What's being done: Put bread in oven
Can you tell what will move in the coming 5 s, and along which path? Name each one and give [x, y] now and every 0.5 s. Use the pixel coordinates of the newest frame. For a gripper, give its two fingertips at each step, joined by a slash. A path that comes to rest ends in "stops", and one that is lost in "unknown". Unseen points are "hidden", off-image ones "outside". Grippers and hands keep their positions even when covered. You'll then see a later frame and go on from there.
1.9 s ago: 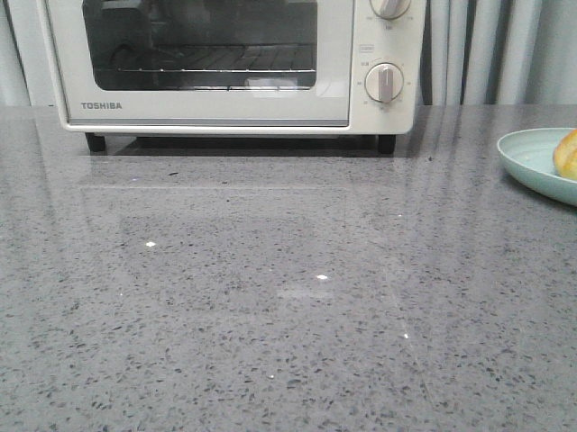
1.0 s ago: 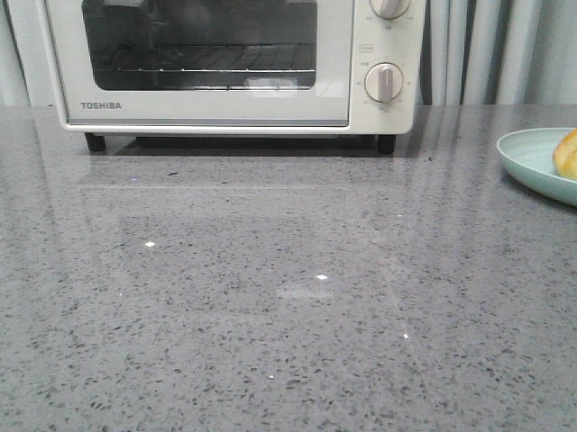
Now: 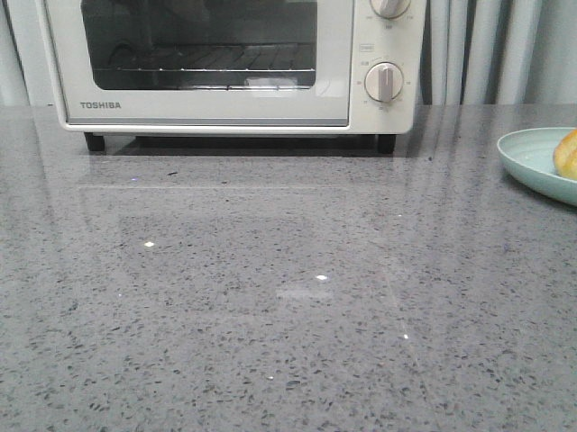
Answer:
oven door with glass window: [202, 58] [202, 58] [202, 58] [202, 58] [202, 58] [202, 58] [202, 58] [194, 77] [192, 120] [191, 155] [191, 155]

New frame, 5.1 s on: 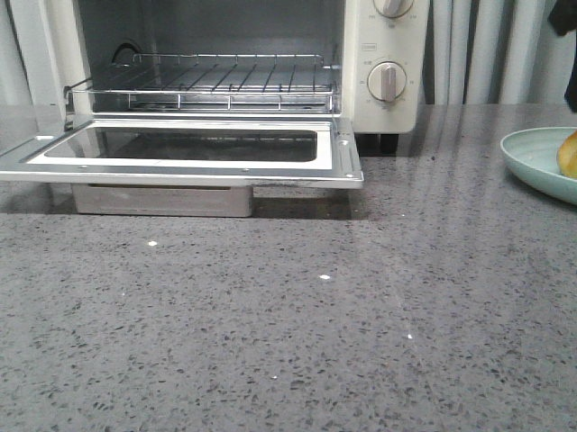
golden croissant bread: [569, 156] [569, 156] [533, 104] [497, 53] [462, 1] [326, 20] [217, 39] [219, 62] [221, 53] [222, 61] [221, 62]
right gripper: [572, 112]/[575, 104] [572, 152]/[575, 144] outside outside outside outside [186, 20]/[216, 10] [192, 48]/[217, 36] [193, 42]/[219, 28] [181, 50]/[220, 35] [170, 53]/[225, 38]

